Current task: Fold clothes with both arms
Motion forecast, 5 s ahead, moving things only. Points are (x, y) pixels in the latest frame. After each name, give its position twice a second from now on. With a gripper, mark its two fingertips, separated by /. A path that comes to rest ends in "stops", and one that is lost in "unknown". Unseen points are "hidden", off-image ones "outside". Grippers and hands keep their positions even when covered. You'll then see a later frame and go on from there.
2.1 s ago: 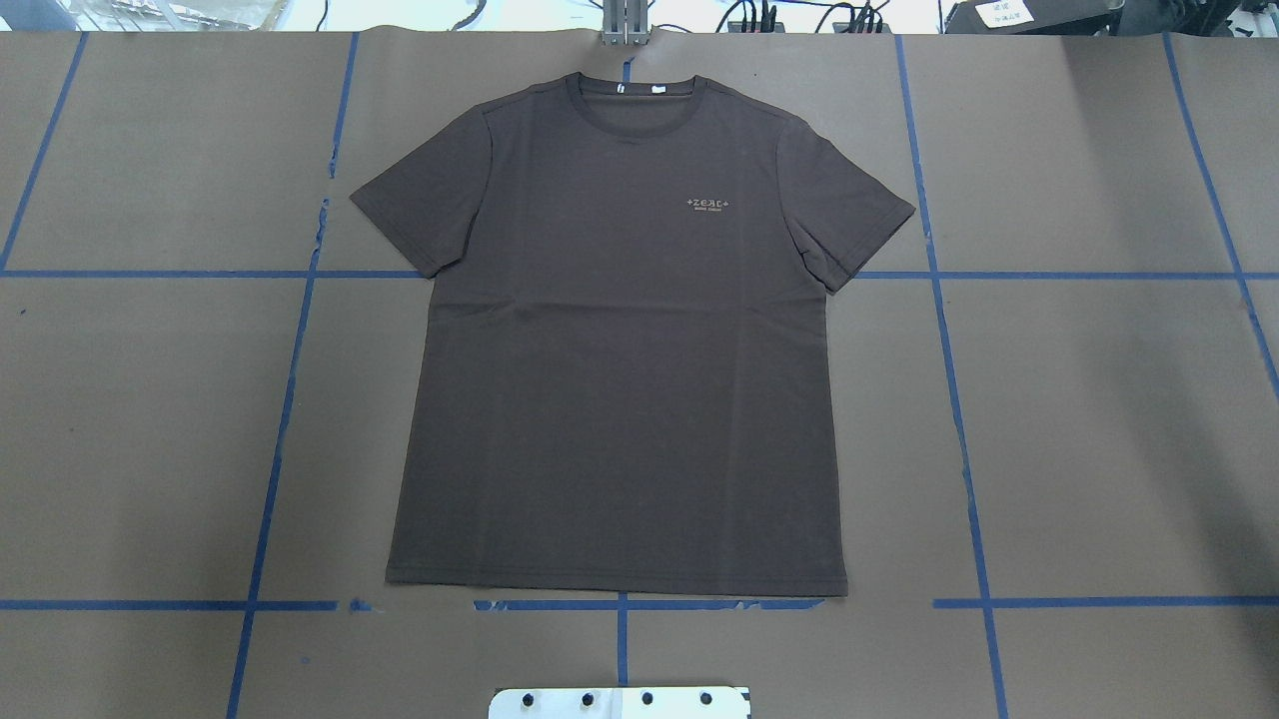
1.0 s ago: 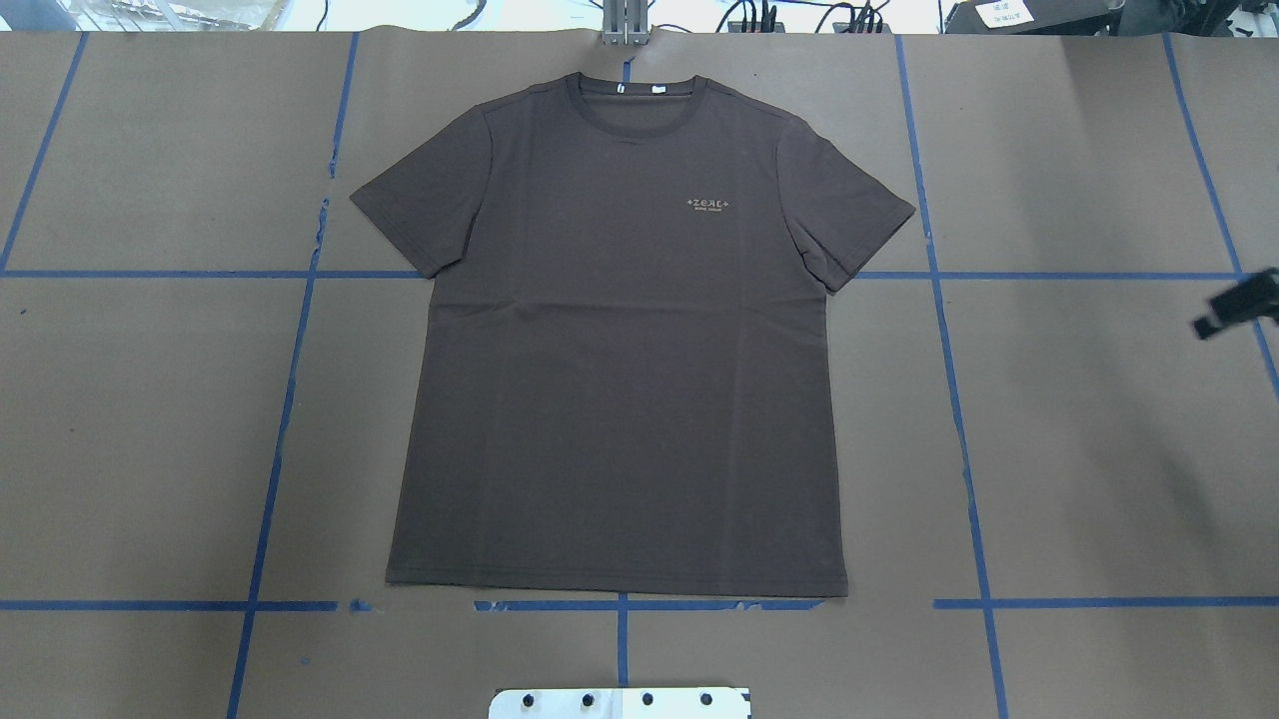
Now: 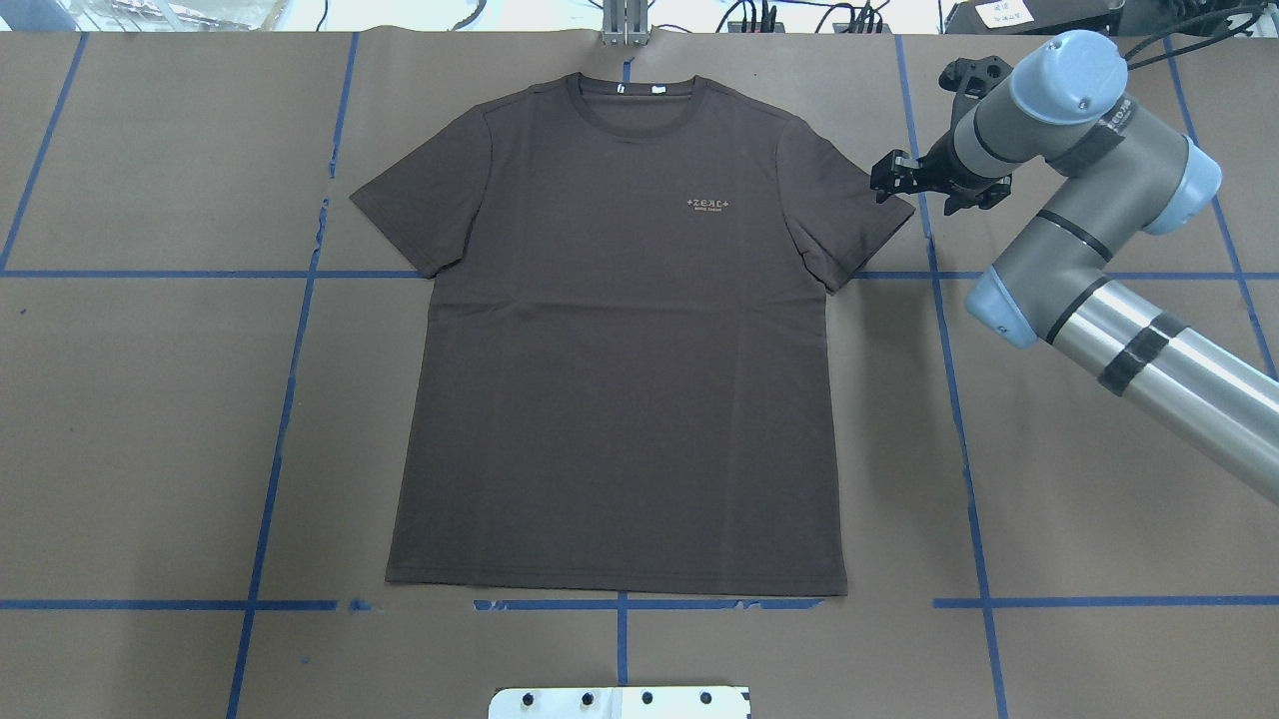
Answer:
robot's left gripper: outside outside outside outside outside outside outside (117, 254)/(186, 255) (292, 224)/(357, 215) (337, 200)/(393, 191) (346, 202)/(393, 196)
robot's right gripper: (881, 198)/(944, 210) (879, 202)/(930, 211) (888, 208)/(915, 212) (884, 200)/(885, 200) (754, 203)/(756, 203) (694, 192)/(704, 197) (631, 189)/(676, 212) (648, 266)/(722, 300) (737, 306)/(813, 341) (745, 311)/(821, 345) (742, 315)/(819, 348)

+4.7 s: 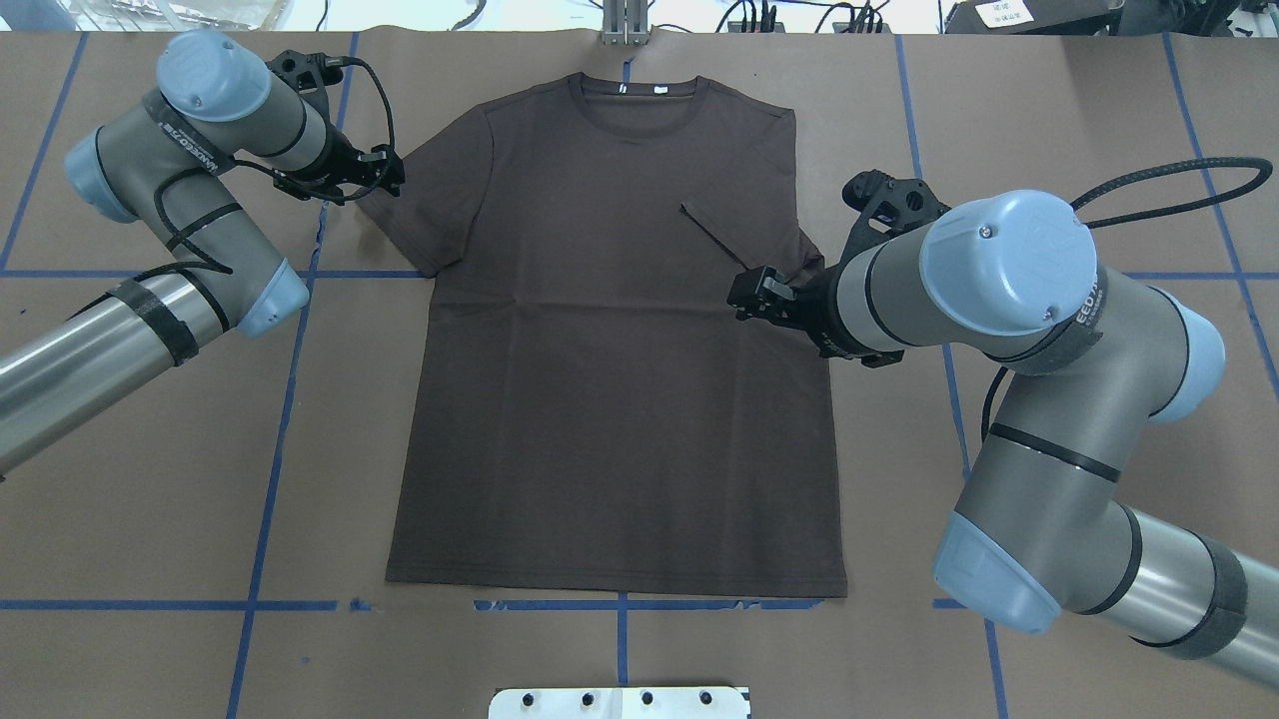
robot's left gripper: (343, 201)/(395, 193) (351, 201)/(390, 195) (382, 186)/(384, 185) (478, 186)/(480, 185) (530, 204)/(533, 203) (528, 234)/(578, 207) (490, 269)/(545, 239) (490, 278)/(546, 247) (490, 281)/(545, 250) (492, 285)/(547, 255) (480, 292)/(535, 262)
robot's right gripper: (743, 312)/(820, 346) (742, 316)/(818, 350) (743, 319)/(819, 352) (743, 320)/(819, 353) (743, 324)/(819, 356) (712, 374)/(788, 405) (716, 530)/(788, 559) (804, 558)/(866, 582) (823, 571)/(877, 596) (827, 584)/(856, 598) (836, 591)/(837, 591)

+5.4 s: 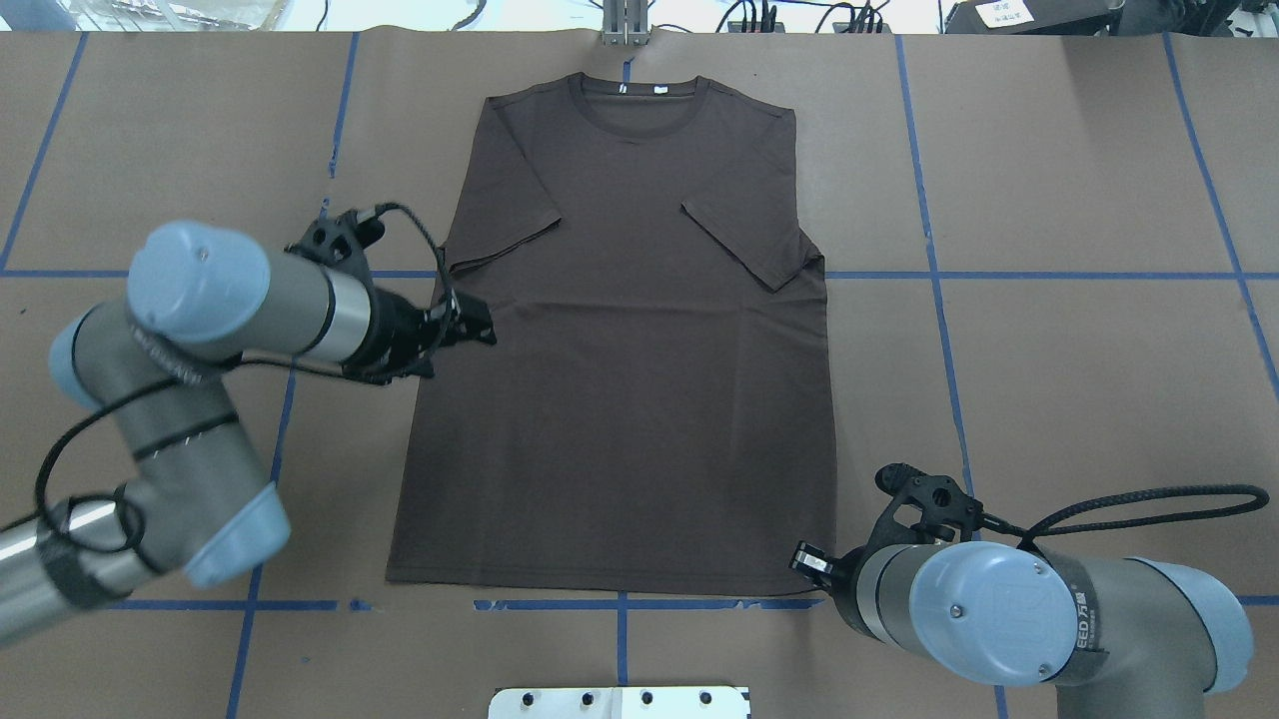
dark brown T-shirt: (626, 344) (626, 344) (626, 344) (626, 344) (626, 344) (626, 344) (626, 344) (632, 360) (643, 387) (645, 326) (643, 282)
robot's left gripper: (437, 373)/(494, 343) (393, 569)/(455, 535) (363, 633)/(425, 600) (351, 615)/(410, 587) (365, 577)/(419, 556) (395, 566)/(443, 549) (422, 555)/(423, 554) (430, 562)/(432, 561) (447, 578)/(449, 577) (483, 403)/(485, 402) (464, 243)/(466, 242)
robot's right gripper: (827, 582)/(829, 583) (826, 584)/(828, 585) (827, 585)/(829, 586) (829, 583)/(830, 583) (829, 582)/(830, 583) (829, 582)/(830, 583) (829, 582)/(830, 583) (835, 598)/(837, 598) (861, 618)/(862, 619) (813, 425)/(815, 425) (806, 244)/(807, 245)

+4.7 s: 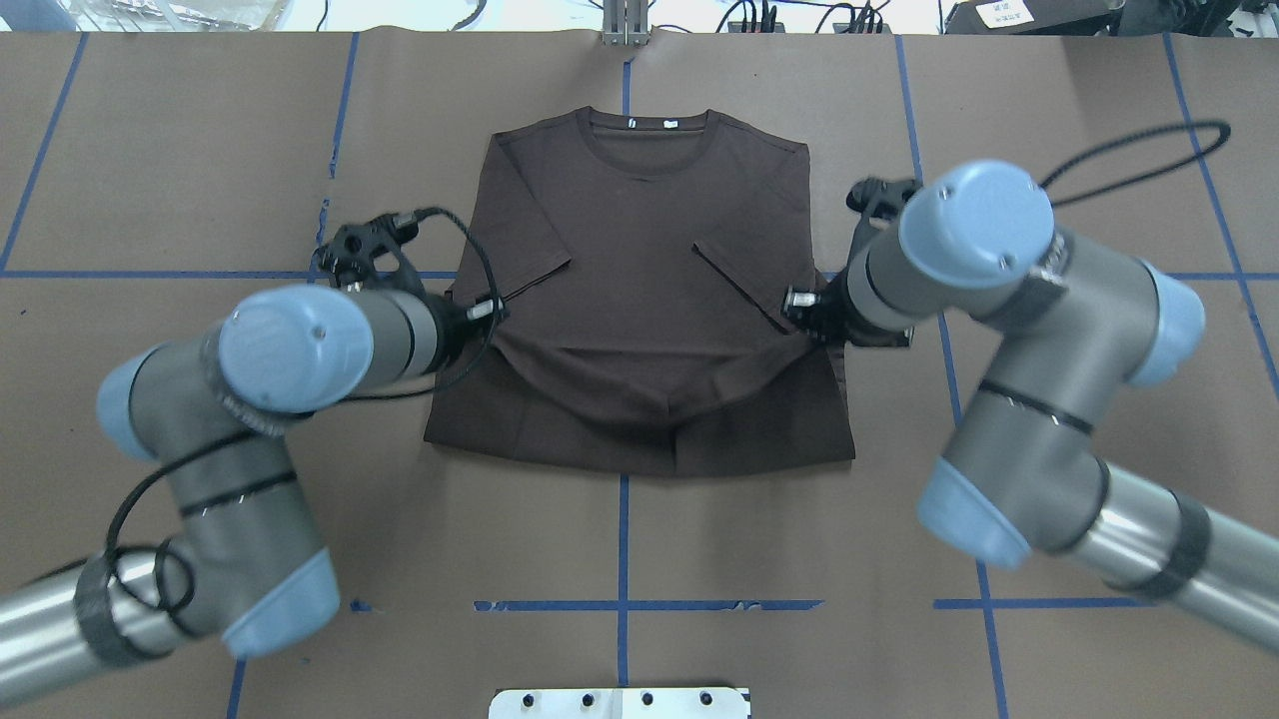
dark brown T-shirt: (643, 300) (642, 271) (642, 244) (643, 244) (643, 244) (643, 244) (643, 244) (643, 244) (643, 244) (642, 244) (671, 308)
robot's left gripper: (479, 326)/(481, 325) (466, 210)/(468, 210) (459, 162)/(462, 161) (455, 146)/(494, 127) (430, 156)/(475, 132) (414, 183)/(457, 159) (414, 184)/(457, 161) (418, 182)/(460, 159) (413, 187)/(455, 165) (414, 197)/(455, 175) (423, 206)/(464, 184)
robot's right gripper: (816, 338)/(818, 339) (807, 201)/(809, 201) (837, 154)/(839, 154) (792, 138)/(819, 144) (765, 158)/(834, 180) (796, 262)/(862, 294) (809, 311)/(869, 342) (824, 346)/(867, 369) (840, 351)/(842, 352) (826, 333)/(827, 333) (826, 399)/(827, 400)

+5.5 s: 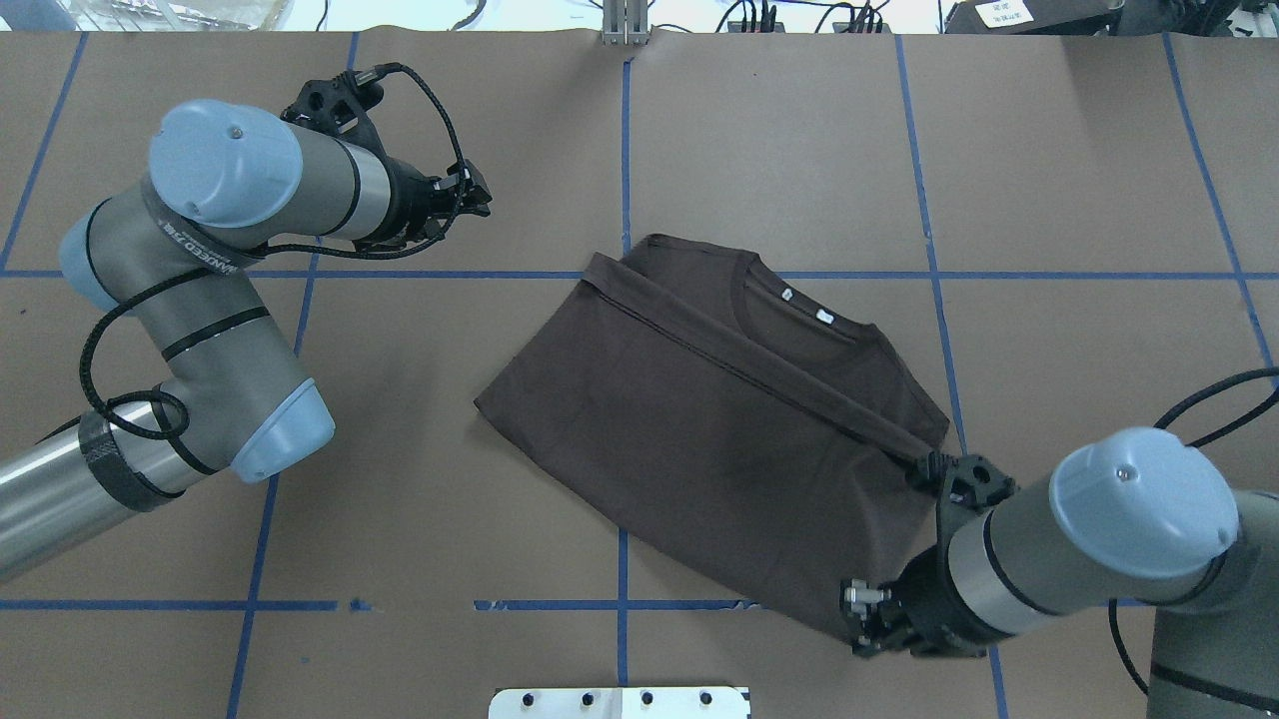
dark brown T-shirt: (723, 423) (732, 465) (739, 503) (740, 503) (742, 502) (729, 486) (678, 434) (627, 382) (618, 372) stops
robot's left gripper: (442, 232)/(484, 210) (472, 308)/(515, 286) (502, 406)/(543, 378) (487, 467)/(528, 439) (489, 483)/(528, 459) (489, 427)/(490, 426) (475, 269)/(475, 269) (517, 161)/(520, 159) (491, 189)/(542, 156) (480, 198)/(531, 165) (481, 199)/(531, 165)
robot's right gripper: (856, 639)/(857, 639) outside (827, 591)/(911, 623) (834, 514)/(915, 550) (827, 507)/(906, 543) (826, 506)/(905, 542) (809, 498)/(887, 534) (726, 454)/(800, 490) (676, 431)/(746, 461) (673, 459)/(750, 466) (690, 498)/(765, 486)

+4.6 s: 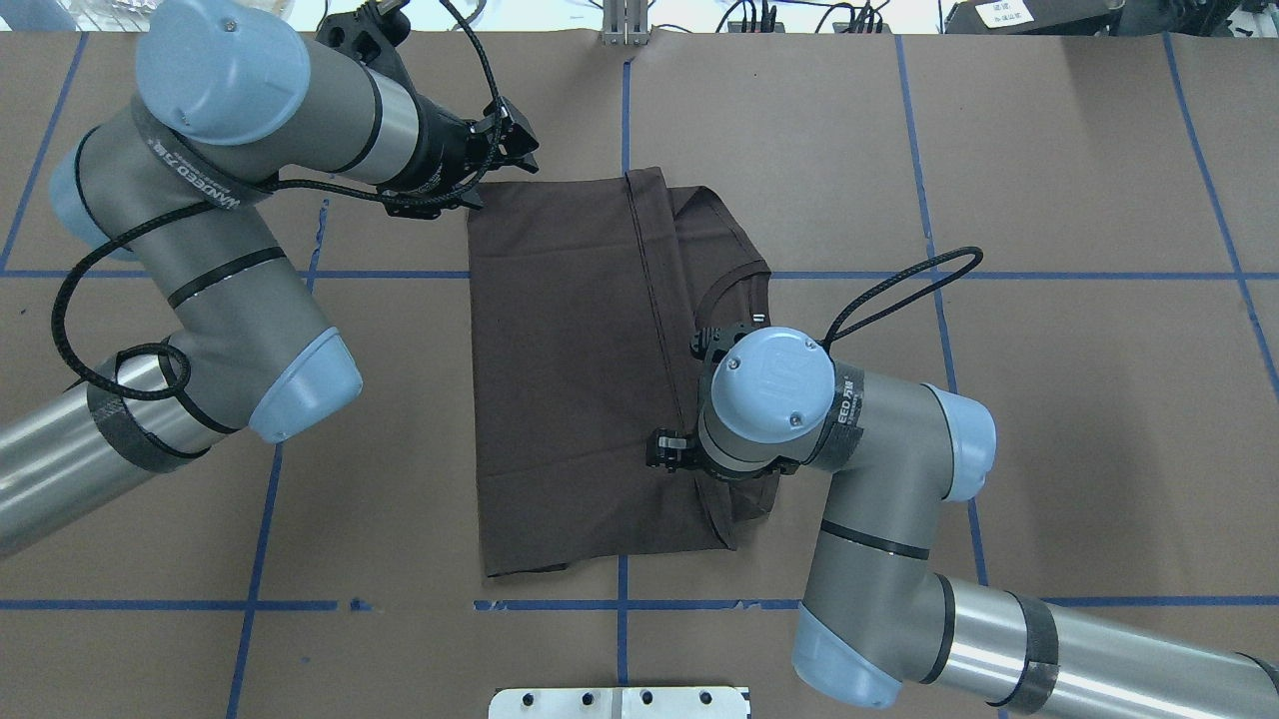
dark brown T-shirt: (618, 372) (618, 372) (618, 372) (618, 372) (618, 372) (618, 372) (620, 372) (622, 372) (623, 372) (630, 365) (671, 320)
robot's right gripper: (675, 466)/(751, 470) (693, 500)/(768, 486) (728, 502)/(802, 482) (797, 502)/(871, 474) (731, 476)/(804, 449) (702, 416)/(771, 392) (757, 351)/(823, 322) (780, 322)/(847, 293) (700, 293)/(767, 272) (671, 276)/(735, 257) (723, 224)/(786, 201)

